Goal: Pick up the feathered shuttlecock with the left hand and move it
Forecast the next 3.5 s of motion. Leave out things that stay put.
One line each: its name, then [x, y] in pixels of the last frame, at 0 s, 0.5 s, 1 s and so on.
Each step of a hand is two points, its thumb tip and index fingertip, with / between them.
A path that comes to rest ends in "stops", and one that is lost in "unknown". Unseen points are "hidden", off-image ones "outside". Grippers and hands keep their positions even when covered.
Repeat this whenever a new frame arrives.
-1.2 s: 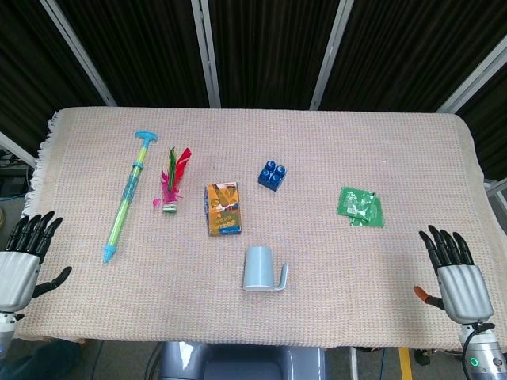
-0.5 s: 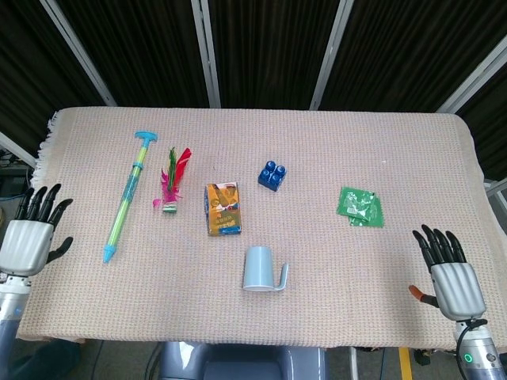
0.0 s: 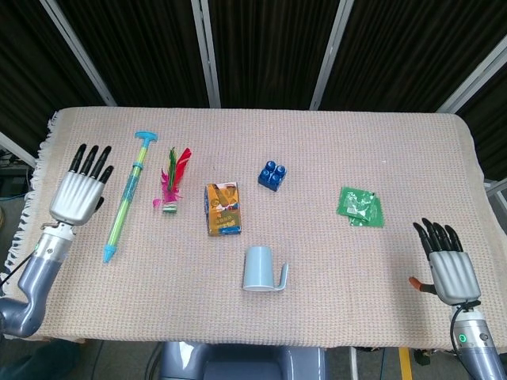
feathered shuttlecock: [172, 181] [172, 181] [172, 181] [172, 181] [173, 184] [179, 192] [205, 216] [214, 222]
left robot hand: [103, 198]/[112, 167] [145, 189]/[157, 159] [165, 185]/[178, 158] [169, 183]/[180, 161] [169, 180]/[177, 161] [173, 183]/[181, 167] [196, 210]/[212, 190] [208, 222]/[241, 188]

